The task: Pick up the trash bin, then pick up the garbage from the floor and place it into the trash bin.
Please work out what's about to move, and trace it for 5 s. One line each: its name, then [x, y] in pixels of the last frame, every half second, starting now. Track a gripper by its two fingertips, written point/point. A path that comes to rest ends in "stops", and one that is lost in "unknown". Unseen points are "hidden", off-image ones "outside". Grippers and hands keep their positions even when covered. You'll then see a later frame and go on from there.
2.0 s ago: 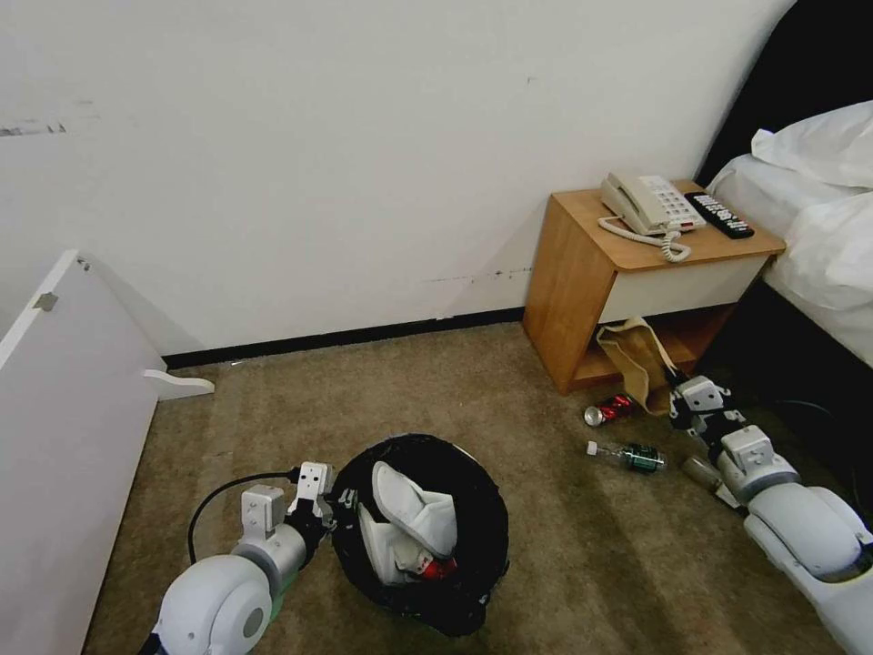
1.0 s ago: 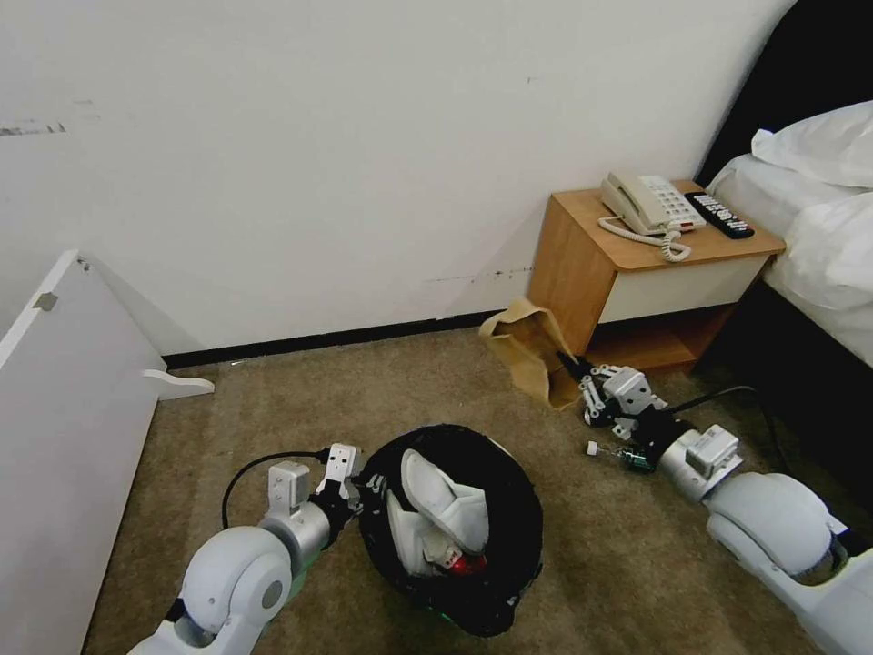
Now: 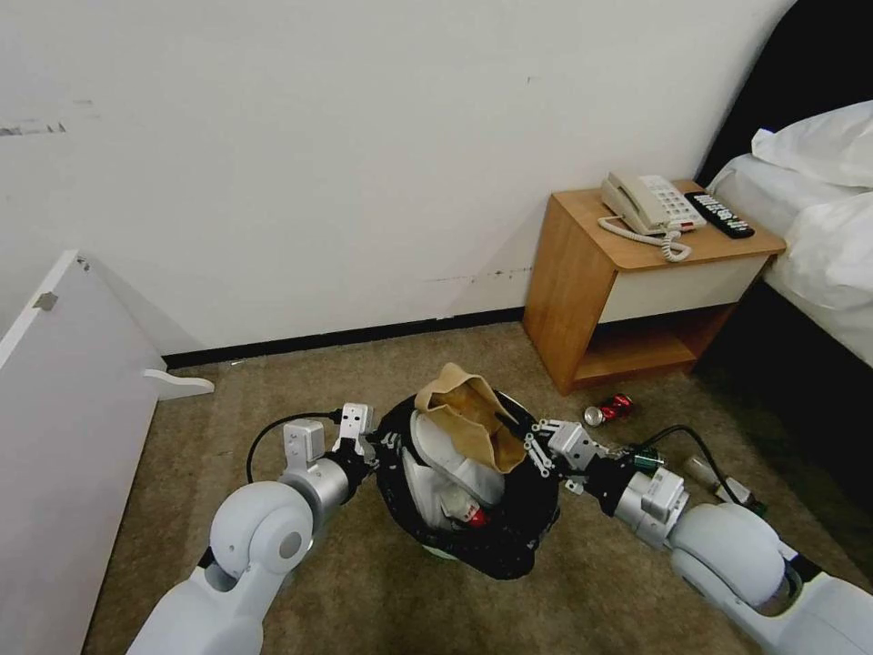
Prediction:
trash bin with black liner: [467, 486] [471, 479] [470, 481] [467, 484] [456, 487] [450, 483] [420, 488] [405, 492] [406, 496] [402, 491] [399, 486]
tan bag: [472, 416] [462, 437] [464, 437] [463, 438] [453, 435] [447, 434] [419, 439] [406, 445] [407, 448] [404, 445] [400, 441]
robot's left gripper: [405, 426]/[407, 427] [409, 424]/[411, 425] [412, 428]/[414, 428] [404, 431]/[406, 431] [394, 437]/[396, 437] [388, 435]/[390, 435] [357, 442]/[360, 442] [341, 446]/[343, 446] [342, 452]/[345, 452] [338, 450]/[340, 450] [336, 445]/[338, 445]
robot's right gripper: [501, 416]/[500, 416] [490, 440]/[490, 440] [488, 445]/[487, 445] [497, 431]/[485, 448] [517, 404]/[485, 451] [527, 392]/[488, 449] [556, 357]/[511, 410] [594, 365]/[547, 408] [653, 376]/[597, 403] [696, 388]/[632, 408] [736, 397]/[663, 411]

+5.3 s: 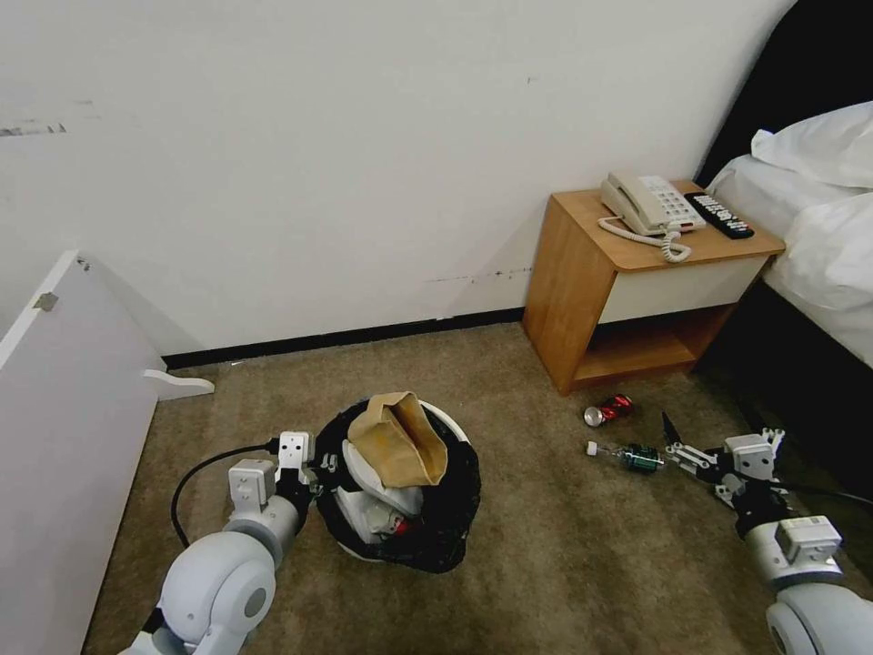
clear bottle with white label: hidden hidden hidden [637, 439] [631, 441] [637, 456] [643, 471] [651, 491] [659, 508] [661, 514] [667, 528]

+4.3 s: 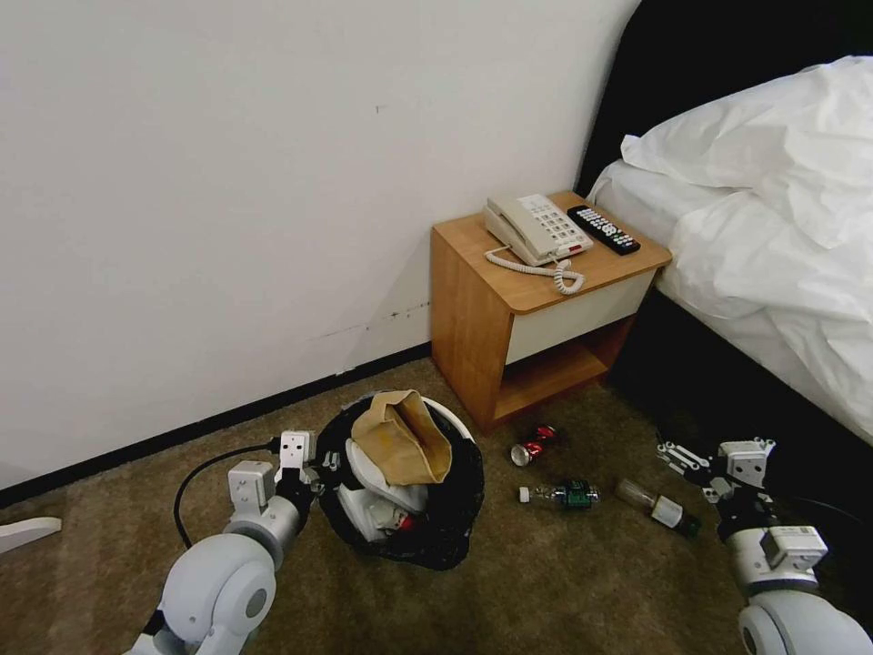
clear bottle with white label: [659, 508] [665, 522] [670, 537] [674, 545] stops
robot's left gripper: [338, 440]/[340, 441] [337, 441]/[339, 441] [338, 441]/[341, 441] [338, 439]/[340, 439] [337, 440]/[339, 440] [324, 452]/[326, 452] stops
robot's right gripper: [733, 412]/[660, 415] [729, 412]/[656, 416] [729, 413]/[656, 418] [726, 415]/[654, 419] [714, 413]/[644, 419] [672, 401]/[614, 418] [675, 437]/[629, 464] [667, 485]/[634, 522] [699, 514]/[668, 552] [697, 520]/[664, 553] [670, 528]/[637, 559]

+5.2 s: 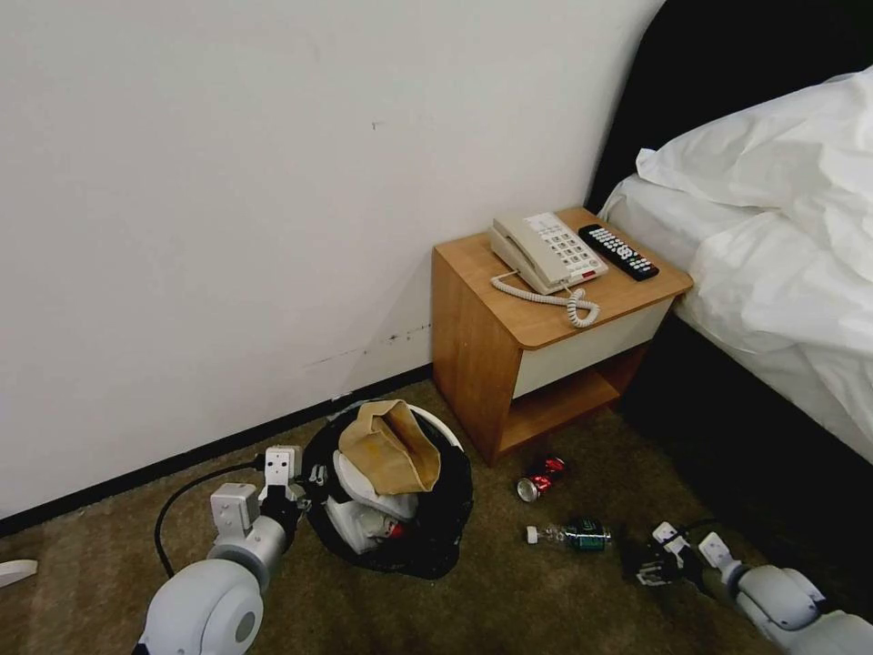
trash bin with black liner: [389, 488] [385, 483] [386, 481] [386, 481] [384, 483] [384, 484] [387, 487] [394, 500] [398, 521] [406, 525] [413, 529]
tan bag: [390, 448] [386, 442] [388, 441] [388, 442] [386, 444] [386, 445] [389, 448] [397, 460] [405, 475] [412, 477] [419, 479]
clear bottle with white label: [677, 549] hidden hidden [677, 549] [671, 548] [665, 550] [673, 545] [675, 488] [642, 398] [620, 348] [597, 299]
robot's left gripper: [325, 452]/[327, 452] [321, 447]/[323, 447] [323, 446]/[325, 446] [323, 448]/[326, 448] [319, 450]/[321, 450] [318, 451]/[321, 451] [321, 452]/[323, 451] [328, 461]/[331, 461] [339, 471]/[341, 471] [352, 478]/[355, 479] [356, 474]/[358, 474]
robot's right gripper: [657, 528]/[625, 560] [644, 532]/[612, 563] [674, 542]/[643, 576] [678, 520]/[654, 561] [651, 516]/[632, 549] [637, 525]/[627, 539] [647, 531]/[637, 546] [657, 454]/[645, 468] [628, 376]/[612, 391] [599, 319]/[579, 335] [593, 267]/[569, 287]

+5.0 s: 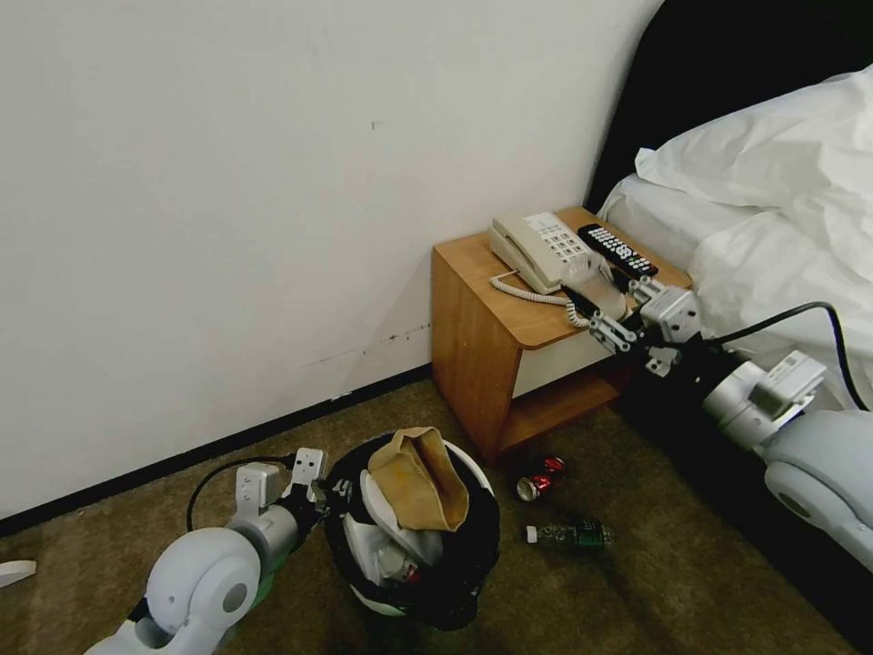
trash bin with black liner: [413, 529] [438, 510] [472, 494] [500, 502] [503, 507] [501, 504] [492, 495] [490, 484] [487, 482] [485, 479] [481, 478]
tan bag: [419, 479] [443, 460] [477, 444] [502, 453] [505, 458] [502, 448] [492, 430] [488, 422] [485, 420] [481, 418] [477, 418]
clear bottle with white label: [597, 299] [565, 285] [533, 315] [509, 347] [483, 390] [476, 422] [476, 445] [477, 463] [477, 467] [477, 471] [471, 480]
robot's left gripper: [356, 474]/[358, 474] [385, 454]/[387, 454] [418, 437]/[420, 438] [440, 447]/[442, 447] [442, 449]/[444, 449] [439, 445]/[441, 445] [433, 438]/[435, 438] [430, 431]/[432, 431] [428, 429]/[429, 429] [422, 426]/[424, 425] [417, 424]/[419, 424]
robot's right gripper: [593, 267]/[569, 287] [557, 245]/[535, 261] [528, 270]/[509, 288] [503, 301]/[486, 322] [474, 348]/[458, 370] [468, 381]/[453, 401] [468, 405]/[453, 425] [468, 424]/[454, 443] [466, 433]/[452, 451] stops

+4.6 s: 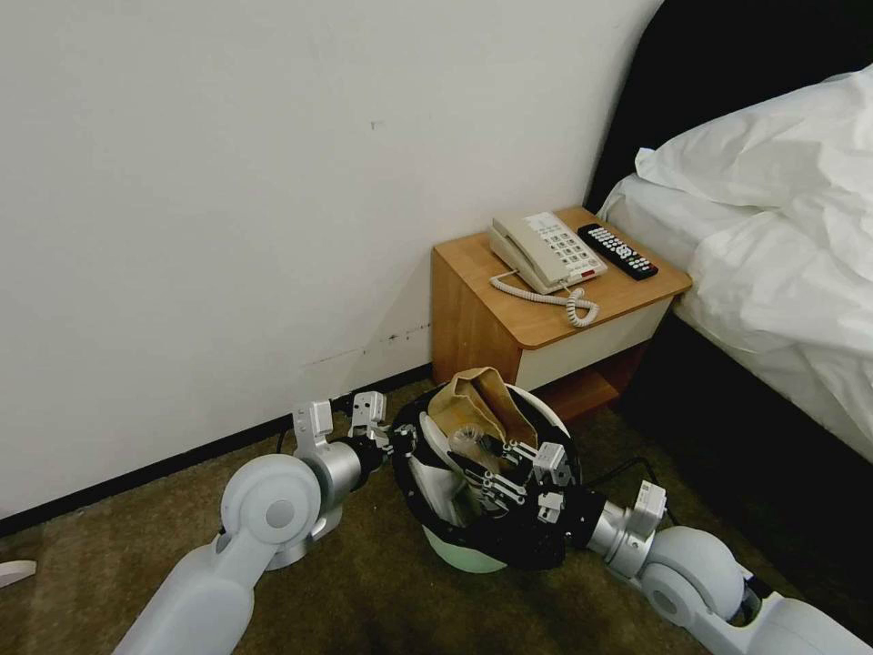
trash bin with black liner: [484, 479] [480, 478] [475, 477] [471, 477] [467, 479] [442, 493] [411, 510] [380, 510] [369, 495] [374, 484] [381, 479]
tan bag: [480, 418] [477, 418] [473, 418] [469, 417] [465, 416] [439, 432] [408, 452] [377, 455] [365, 443] [370, 435] [377, 431]
clear bottle with white label: [477, 472] [469, 482] [460, 493] [455, 497] [451, 498] [427, 514] [398, 534] [369, 538] [358, 526] [363, 515] [370, 509]
robot's left gripper: [421, 425]/[423, 425] [416, 422]/[418, 421] [416, 426]/[418, 426] [414, 425]/[416, 425] [408, 429]/[410, 429] [380, 456]/[382, 455] [354, 471]/[356, 471] [312, 475]/[315, 474] [301, 463]/[303, 463] [315, 450]/[317, 449] [318, 448]/[320, 447]
robot's right gripper: [470, 437]/[456, 455] [471, 437]/[458, 455] [479, 427]/[451, 467] [484, 424]/[449, 474] [488, 399]/[451, 452] [515, 349]/[473, 404] [530, 327]/[483, 375] [559, 355]/[511, 385] [583, 420]/[543, 451] [610, 471]/[587, 515] [634, 499]/[620, 542]

